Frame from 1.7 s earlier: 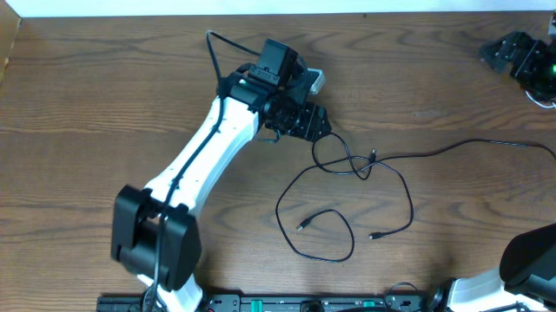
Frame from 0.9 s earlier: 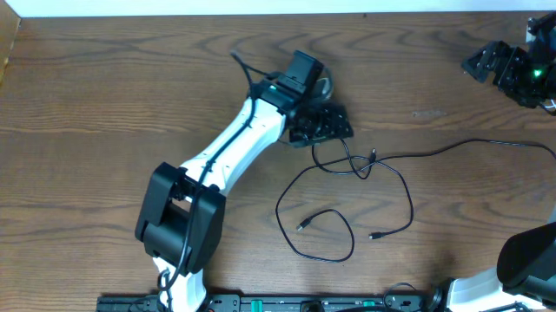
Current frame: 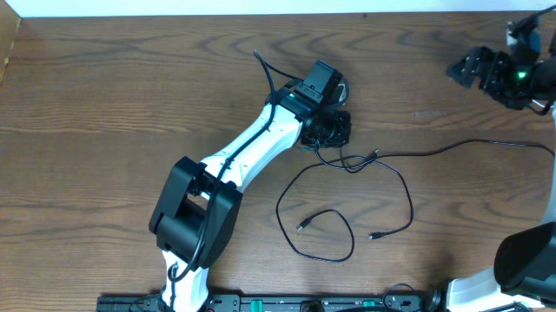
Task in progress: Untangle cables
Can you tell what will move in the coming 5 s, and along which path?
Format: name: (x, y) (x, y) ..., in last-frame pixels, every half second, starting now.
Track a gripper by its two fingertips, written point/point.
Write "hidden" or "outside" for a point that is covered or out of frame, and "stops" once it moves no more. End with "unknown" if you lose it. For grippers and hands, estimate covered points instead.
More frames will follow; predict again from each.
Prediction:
long black cable: (415, 155) (403, 134) (390, 143) (377, 145) (365, 144) (363, 137) (374, 114) (462, 90) (521, 154) (542, 174) (527, 155)
robot's left gripper: (350, 143)/(351, 143) (350, 78)/(351, 78) (314, 85)/(316, 86) (303, 87)/(304, 87) (303, 89)/(304, 89) (300, 86)/(303, 88) (282, 91)/(293, 95) (279, 95)/(293, 99) stops
robot's right gripper: (446, 71)/(480, 87) (402, 79)/(434, 79) (373, 93)/(396, 73) (348, 127)/(355, 107) (329, 140)/(332, 123) (316, 137)/(316, 137) (374, 65)/(374, 65) (488, 20)/(488, 20) outside outside outside

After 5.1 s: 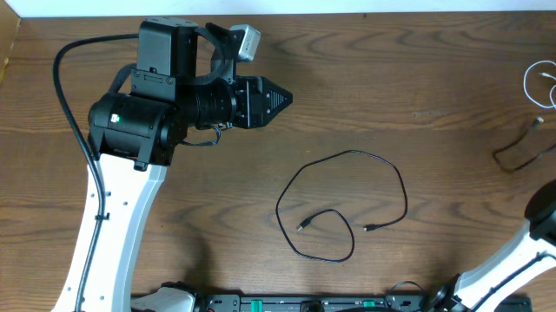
long black cable: (524, 154) (495, 192) stops
robot's left gripper: (277, 95)/(291, 99) (275, 95)/(290, 98) (284, 122)/(299, 127) (300, 160)/(318, 168) (289, 153)/(307, 163) (291, 168)/(307, 177) (295, 169)/(308, 176) (301, 169)/(312, 177) (316, 175)/(318, 177) (314, 156)/(316, 157) (310, 116)/(312, 116)
robot's right gripper: outside outside (537, 43)/outside (479, 52)/(525, 67) (479, 56)/(525, 71) (479, 57)/(525, 72) (479, 57)/(525, 72) (479, 58)/(525, 73) (479, 58)/(524, 74) (464, 66)/(508, 81) (405, 95)/(444, 102)

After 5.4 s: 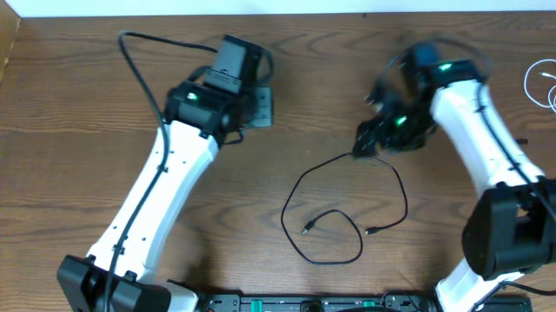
black USB cable: (341, 210) (341, 210) (341, 210) (341, 210) (341, 210) (339, 205) (336, 198) (335, 198) (335, 198) (335, 198) (340, 191)
robot's left gripper: (261, 105)/(262, 105) (240, 104)/(241, 103) (236, 103)/(239, 103) (236, 103)/(240, 103) (236, 103)/(240, 103) (237, 103)/(241, 103) (240, 104)/(243, 104) (245, 107)/(250, 107) (242, 106)/(248, 105) (234, 104)/(242, 103) (233, 104)/(243, 103)
robot's right gripper: (354, 156)/(384, 151) (318, 213)/(343, 196) (309, 235)/(325, 209) (315, 237)/(324, 211) (314, 229)/(319, 209) (317, 220)/(317, 220) (329, 164)/(329, 164) (336, 148)/(342, 145) (312, 193)/(318, 180) (308, 203)/(311, 190) (303, 197)/(304, 193)

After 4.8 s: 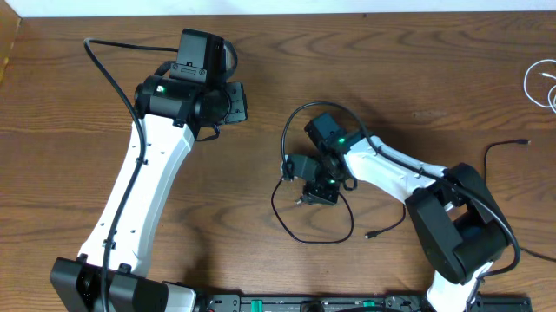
black USB cable: (335, 198) (346, 182) (357, 167) (368, 152) (368, 155) (369, 158) (370, 156) (374, 149) (374, 143) stops
robot's left gripper: (233, 104)/(243, 103) (233, 103)/(243, 102) (238, 104)/(249, 104) (283, 122)/(307, 136) (305, 131)/(322, 151) (323, 151)/(329, 163) (318, 148)/(329, 170) (319, 149)/(328, 168) (320, 144)/(329, 164) (313, 136)/(324, 156) (315, 113)/(325, 137)
robot's right gripper: (306, 202)/(309, 190) (303, 187)/(303, 187) (332, 133)/(332, 133) (368, 95)/(368, 95) (365, 101)/(365, 101) (366, 101)/(366, 101) (378, 96)/(378, 96) (382, 76)/(382, 76) (384, 63)/(384, 63) (392, 62)/(392, 62) (393, 64)/(393, 64)

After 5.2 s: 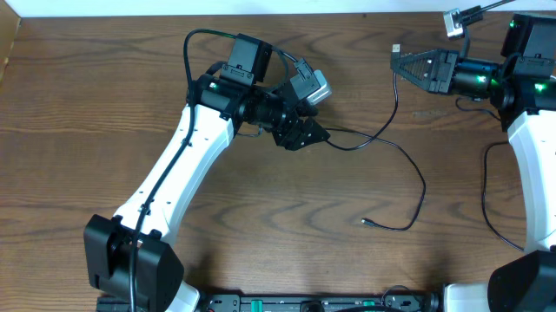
black USB cable: (379, 145) (380, 145) (382, 143) (385, 141) (383, 140) (367, 150) (335, 126) (312, 100) (316, 100) (321, 101) (388, 84)
robot's left gripper: (321, 115)/(329, 139) (323, 120)/(328, 144) (331, 128)/(334, 153) (334, 139)/(336, 153) (334, 144)/(334, 146) (331, 117)/(332, 118) (305, 27)/(306, 27) (297, 24)/(298, 22) (298, 23)/(298, 21) (297, 26)/(297, 23) (269, 81)/(288, 57)
robot's right gripper: (393, 65)/(393, 65) (393, 65)/(393, 65) (398, 61)/(398, 61) (402, 42)/(402, 42) (402, 39)/(402, 39) (400, 51)/(422, 64) (383, 88)/(405, 83) (323, 122)/(336, 94) (288, 124)/(292, 98) (304, 94)/(304, 94) (400, 14)/(400, 14)

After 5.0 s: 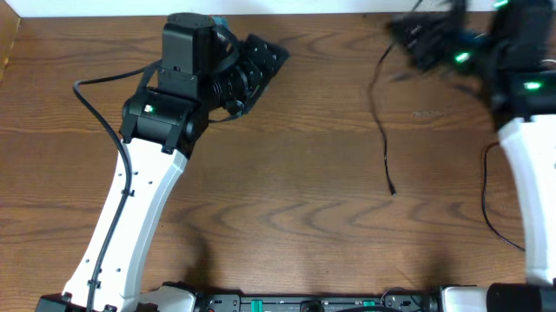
black USB cable: (382, 87) (473, 43) (510, 69) (534, 81) stops
robot's left gripper: (270, 79)/(289, 55) (258, 93)/(283, 75) (258, 93)/(283, 75) (259, 94)/(284, 76) (250, 95)/(279, 81) (220, 105)/(261, 88) stops
robot's right gripper: (391, 23)/(391, 23) outside outside (524, 49)/(550, 79) (490, 56)/(518, 85) (434, 82)/(485, 90) (454, 106)/(514, 113) (455, 83)/(517, 84) (443, 134)/(502, 133) (424, 169)/(475, 168) (419, 174)/(468, 173)

